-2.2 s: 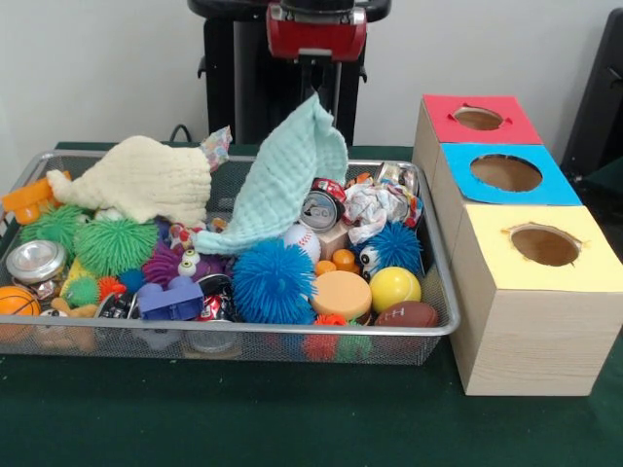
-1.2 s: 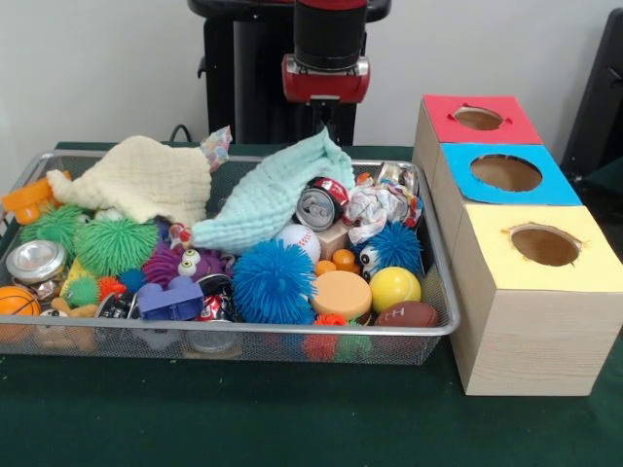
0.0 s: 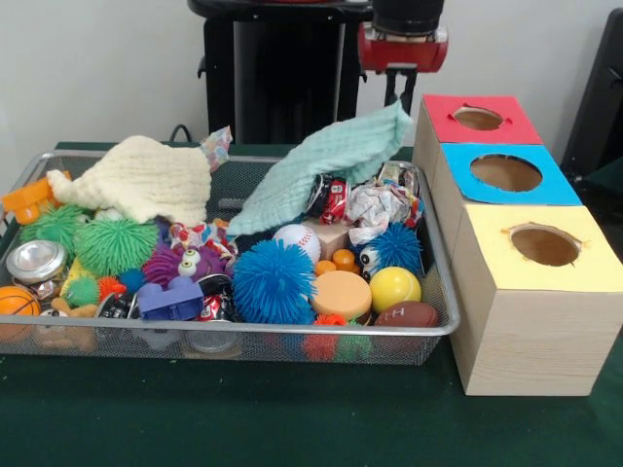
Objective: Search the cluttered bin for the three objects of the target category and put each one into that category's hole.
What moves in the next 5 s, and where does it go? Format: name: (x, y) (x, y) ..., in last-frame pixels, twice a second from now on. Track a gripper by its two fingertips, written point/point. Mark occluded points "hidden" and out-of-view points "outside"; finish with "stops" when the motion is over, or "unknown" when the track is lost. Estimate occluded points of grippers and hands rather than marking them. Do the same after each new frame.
mint green cloth: (317, 164) (362, 126) (369, 104) (362, 102) (338, 106) (292, 119) (279, 175) (275, 190) stops
small red soda can: (327, 198) (336, 193) (331, 188) (328, 188) (323, 189) (314, 191) hidden hidden hidden hidden hidden
blue globe ball: hidden (296, 216) (289, 218) (283, 220) (278, 222) (276, 223) hidden hidden hidden hidden hidden
gripper: (395, 114)/(395, 114) (410, 53)/(410, 53) (396, 22)/(396, 22) (388, 22)/(388, 22) (359, 21)/(359, 21) (298, 8)/(298, 8) (310, 23)/(273, 17) (311, 35)/(273, 28) (312, 92)/(275, 85) (312, 156)/(278, 150) (316, 203)/(284, 198)

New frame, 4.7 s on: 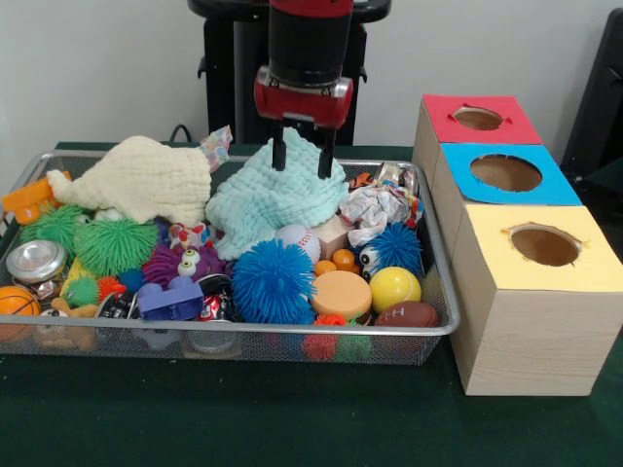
mint green cloth: (275, 191) (274, 197) (270, 202) (265, 216) (263, 220) (260, 214) (241, 212) (235, 210) (229, 205) (225, 200) (230, 197)
wooden cube: (326, 236) (326, 238) (325, 246) (320, 254) (310, 262) (282, 265) (229, 258) (226, 254) stops
white baseball: (297, 247) (297, 247) (297, 252) (286, 266) (275, 272) (255, 281) (241, 287) (244, 285) stops
blue spiky puffer toy: (274, 283) (274, 283) (273, 285) (263, 293) (254, 297) (241, 302) (233, 307) stops
purple spiky puffer toy: (183, 267) (183, 267) (181, 267) (174, 266) (169, 265) (163, 260) (156, 256) stops
crushed red and black can: (213, 311) (213, 311) (212, 310) (204, 306) (194, 297) (181, 286) (183, 291) stops
purple toy brick: (170, 301) (170, 301) (169, 301) (160, 300) (145, 300) (124, 302) (106, 300) (116, 302) stops
green spiky puffer toy: (116, 244) (116, 244) (116, 244) (115, 244) (114, 244) (110, 244) (103, 243) stops
gripper: (312, 178)/(279, 173) (321, 218)/(289, 213) (326, 234)/(294, 231) (314, 247)/(281, 244) (301, 254)/(267, 252) (276, 254)/(241, 253) (226, 247)/(192, 244) (212, 240)/(179, 237) (203, 225)/(170, 222) (214, 201)/(183, 198) (239, 183)/(209, 181)

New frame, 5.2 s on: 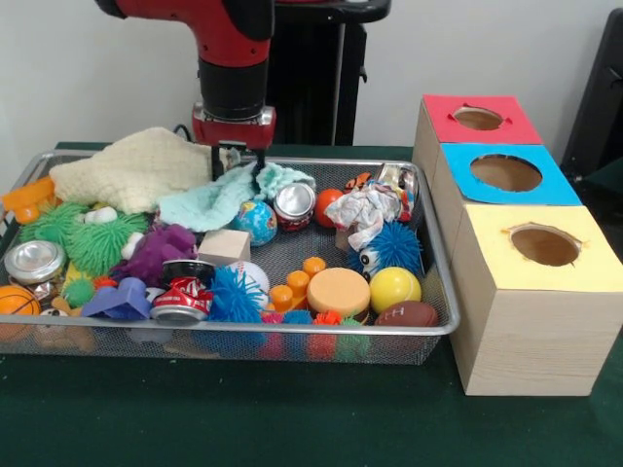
mint green cloth: (232, 196) (257, 197) (276, 198) (279, 198) (279, 197) (271, 197) (262, 200) (249, 202) (240, 202) stops
small red soda can: (294, 207) (310, 236) (315, 240) stops
blue globe ball: (254, 223) (264, 231) (273, 232) stops
gripper: (249, 187)/(220, 185) (312, 205)/(283, 205) (345, 213)/(317, 211) (343, 214)/(315, 211) (312, 196)/(283, 193) (265, 183)/(236, 179) (240, 188)/(209, 184) (215, 200)/(185, 197) (198, 197)/(167, 194) (165, 189)/(132, 187) (153, 214)/(119, 212)

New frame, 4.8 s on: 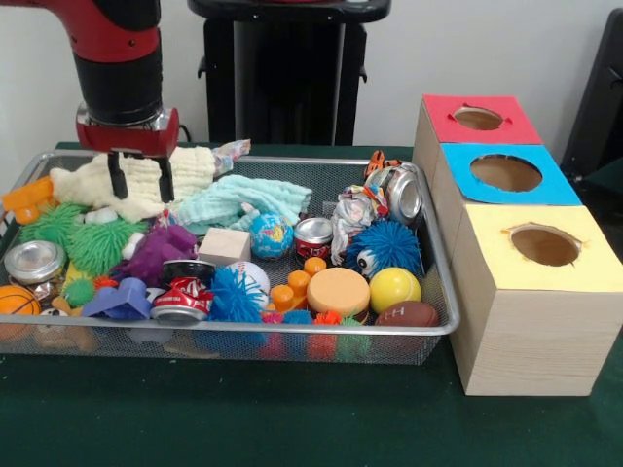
mint green cloth: (240, 202) (241, 202) (244, 202) (260, 199) (274, 190) (276, 185) (278, 182) (278, 179) stops
cream cloth: (134, 180) (135, 186) (133, 189) (144, 191) (179, 193) (197, 194) (201, 193) (212, 191) stops
small red soda can: (313, 240) (313, 240) (318, 238) (325, 236) (334, 228) (337, 224) (339, 220) (346, 207) (344, 204) stops
blue globe ball: (271, 235) (271, 235) (275, 233) (285, 227) (305, 205) (315, 193) (320, 190) (315, 184) stops
wooden cube: (225, 252) (225, 252) (233, 251) (268, 253) (301, 254) (310, 253) stops
white baseball: (246, 284) (246, 284) (248, 283) (250, 283) (253, 275) (252, 270) (248, 270) (247, 266) stops
purple spiky puffer toy: (158, 256) (159, 256) (164, 256) (168, 256) (174, 256) (178, 256) stops
green spiky puffer toy: (106, 242) (100, 250) (103, 251) (124, 246) (167, 243) (187, 244) (191, 243) stops
crumpled patterned paper: (356, 217) (356, 217) (357, 216) (358, 214) (361, 213) (362, 213) (365, 213) (369, 213) stops
gripper: (157, 199)/(123, 197) (153, 227)/(119, 225) (156, 254)/(123, 253) (189, 254)/(156, 254) (277, 253)/(244, 252) (290, 245)/(259, 242) (297, 239)/(266, 235) (315, 221)/(284, 216) (290, 182)/(258, 175) (229, 164)/(198, 156) (198, 181)/(168, 173)

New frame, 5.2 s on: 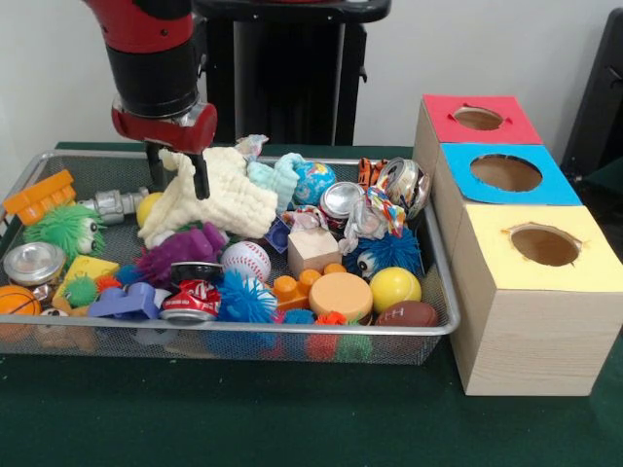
white baseball: (246, 265) (246, 265) (246, 265) (248, 262) (254, 251) stops
blue spiky puffer toy: (243, 310) (243, 310) (245, 310) (249, 308) (257, 302) (263, 299) (278, 293) (285, 291) stops
crushed red and black can: (193, 292) (193, 292) (196, 291) (205, 288) (215, 290) (221, 288) (241, 287) (251, 287) stops
purple toy brick: (124, 303) (124, 303) (124, 303) (125, 303) (129, 306) (132, 306) (141, 305) stops
gripper: (191, 198)/(159, 191) (181, 227)/(147, 220) (160, 262)/(124, 255) (178, 298)/(144, 291) (179, 308)/(146, 301) (182, 307)/(148, 300) (211, 302)/(176, 293) (215, 302)/(182, 292) (221, 301)/(188, 290) (229, 301)/(196, 289) (223, 299)/(191, 287)

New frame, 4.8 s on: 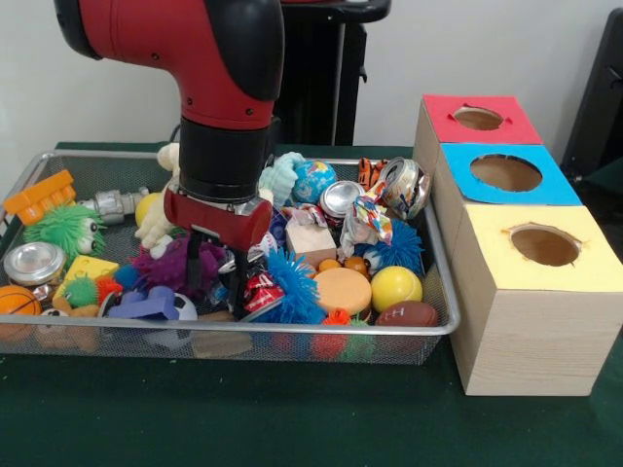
white baseball: (253, 251) (252, 250) (248, 245) (252, 249) (253, 249) (257, 251) (260, 252) (258, 255) (248, 263) (236, 273) (232, 276)
blue spiky puffer toy: (288, 291) (286, 291) (275, 295) (245, 297) (242, 299) (249, 300) (241, 306) (235, 311) (231, 314) (226, 318) (224, 318)
purple spiky puffer toy: (179, 267) (178, 267) (169, 259) (166, 243) (167, 243) (172, 242) (176, 240) (176, 238) (168, 239) (155, 241) (149, 242)
crushed red and black can: (257, 286) (253, 286) (232, 279) (182, 275) (169, 280) (175, 280) (177, 274) (175, 270) (166, 269) (149, 267) (135, 266)
purple toy brick: (144, 306) (144, 306) (144, 306) (142, 306) (142, 306) (142, 306) (140, 306) (139, 306) (136, 306) (129, 305) (124, 304)
green spiky puffer toy: (190, 244) (190, 244) hidden (206, 238) (206, 238) (208, 238) (209, 240) (209, 241) (210, 243) (206, 248) (200, 252)
gripper: (223, 300)/(191, 287) (219, 297)/(187, 285) (196, 281)/(169, 268) (198, 263)/(172, 251) (199, 264)/(173, 251) (212, 264)/(186, 252) (261, 236)/(231, 226) (276, 226)/(246, 215) (256, 258)/(226, 248) (220, 287)/(190, 277) (215, 294)/(186, 284)

